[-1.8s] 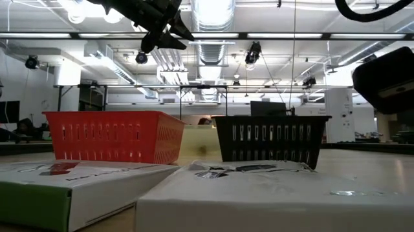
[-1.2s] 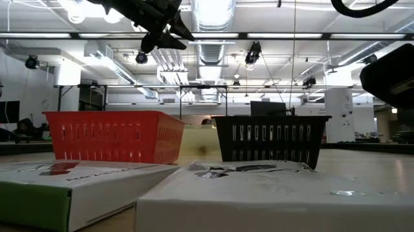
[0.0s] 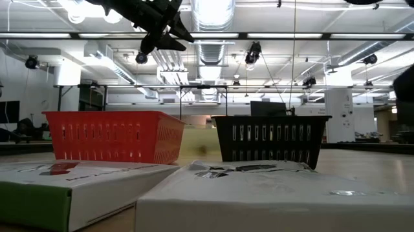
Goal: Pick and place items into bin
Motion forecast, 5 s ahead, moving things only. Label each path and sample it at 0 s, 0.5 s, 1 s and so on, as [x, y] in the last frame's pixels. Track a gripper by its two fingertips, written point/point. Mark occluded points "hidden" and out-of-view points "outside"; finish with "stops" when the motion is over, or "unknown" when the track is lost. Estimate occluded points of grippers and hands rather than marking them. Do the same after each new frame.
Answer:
robot's left gripper: [185, 46]/[192, 39] [185, 47]/[192, 39] [185, 47]/[192, 39] [185, 47]/[192, 39] [185, 47]/[192, 39] [185, 47]/[192, 39] [185, 47]/[192, 39] [186, 47]/[192, 39] [188, 45]/[193, 37] [192, 32]/[195, 21] [193, 29]/[194, 16]
robot's right gripper: outside outside outside outside outside [356, 83]/[342, 90] [266, 86]/[265, 96] [260, 76]/[263, 99] outside/[252, 31] outside outside

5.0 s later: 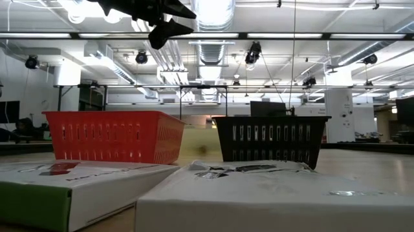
robot's right gripper: outside outside [316, 11]/[275, 19] [287, 63]/[248, 63] [336, 55]/[275, 51] [353, 135]/[253, 115] [351, 150]/[221, 120] [343, 197]/[216, 168] [362, 209]/[231, 184] [352, 225]/[237, 199] [334, 231]/[248, 210]

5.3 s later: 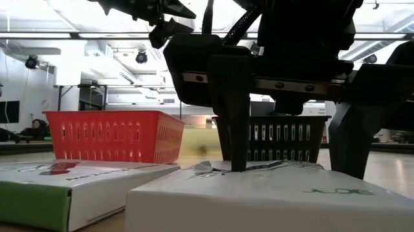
white box with grey adapter picture: [270, 198] [252, 177] [215, 103] [187, 43] [205, 43] [215, 26] [212, 20] [209, 21] [207, 22] [199, 21] [176, 49]
robot's left gripper: [193, 28]/[194, 16] [193, 28]/[194, 16] [192, 28]/[194, 16] [190, 23]/[192, 11] [190, 23]/[192, 7] [190, 22]/[192, 6] [197, 16]/outside [201, 18]/[202, 9] [200, 15]/[200, 13] [191, 19]/[191, 16] [174, 51]/[174, 48]
robot's right gripper: [331, 229]/[245, 208] [308, 179]/[237, 165] [279, 92]/[220, 81] [201, 61]/[182, 56] [202, 49]/[200, 41] [215, 27]/[219, 23] [209, 23]/[213, 19] [208, 22]/[212, 18] [213, 25]/[218, 20] [252, 35]/[254, 31] [267, 31]/[269, 29]

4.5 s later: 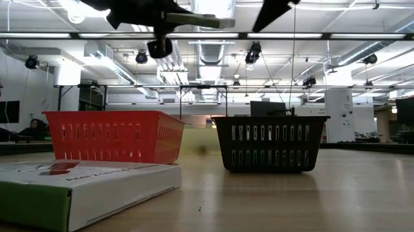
white box with grey adapter picture: [199, 21] [176, 49] [152, 77] [133, 101] [133, 108] [129, 135] [122, 148] [118, 153] stops
robot's left gripper: [191, 19]/[191, 16] [174, 51]/[174, 48] [147, 79]/[147, 76] [143, 89]/[142, 85] [144, 94]/[142, 84] [154, 97]/[147, 70] [186, 67]/[178, 53] [188, 34]/[178, 13] [204, 1]/outside [199, 21]/outside [188, 62]/[163, 28]
robot's right gripper: [252, 35]/[254, 31] [267, 31]/[269, 29] [267, 32]/[270, 30] stops

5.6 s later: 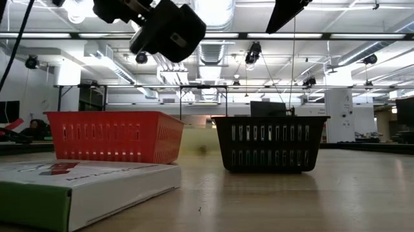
white box with grey adapter picture: [118, 153] [118, 153] [118, 153] [118, 153] [124, 153] [125, 151] [123, 148] [131, 151] [135, 151] [142, 148] [151, 151]
Acer box with red adapter picture: [74, 190] [74, 190] [74, 190] [74, 190] [74, 190] [74, 190] [74, 190] [85, 191] [90, 192] [97, 193] [109, 194]
red plastic basket: [115, 137] [115, 137] [115, 137] [115, 137] [121, 138] [120, 137] [116, 134] [127, 136] [131, 136] [137, 133] [148, 136]
robot's left gripper: [142, 44]/outside [84, 55]/[56, 39] [20, 71]/[20, 71] [2, 111]/[2, 111] [1, 148]/[1, 148] outside outside outside outside outside [13, 166]/[13, 166]

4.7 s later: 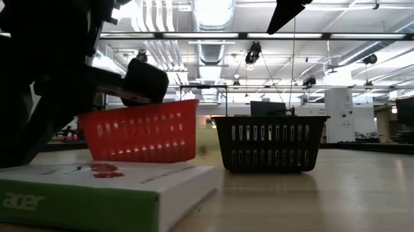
white box with grey adapter picture: [146, 148] [153, 153] [155, 154] [156, 154] [164, 154] [166, 154] [166, 154] [163, 154] stops
Acer box with red adapter picture: [101, 193] [112, 194] [110, 194] [107, 194] [132, 195] [136, 195] [136, 195] [140, 196] [163, 197] stops
red plastic basket: [140, 133] [152, 138] [153, 139] [154, 140] [163, 138] [164, 137] [164, 137] [160, 138] stops
black plastic basket: [270, 144] [270, 144] [271, 143] [271, 143] [276, 143] [279, 143] [279, 143] stops
robot's left gripper: [1, 172]/[1, 172] [27, 157]/[27, 157] [5, 154]/[5, 154] outside [7, 176]/[7, 176] [98, 138]/[98, 138] [18, 145]/[18, 145] [19, 187]/[19, 187] [94, 148]/[94, 148] [168, 41]/[168, 41] outside
robot's right gripper: [268, 36]/[271, 33] [269, 36]/[271, 33] [269, 34]/[271, 32] [270, 32]/[272, 30] [271, 29]/[273, 27] stops

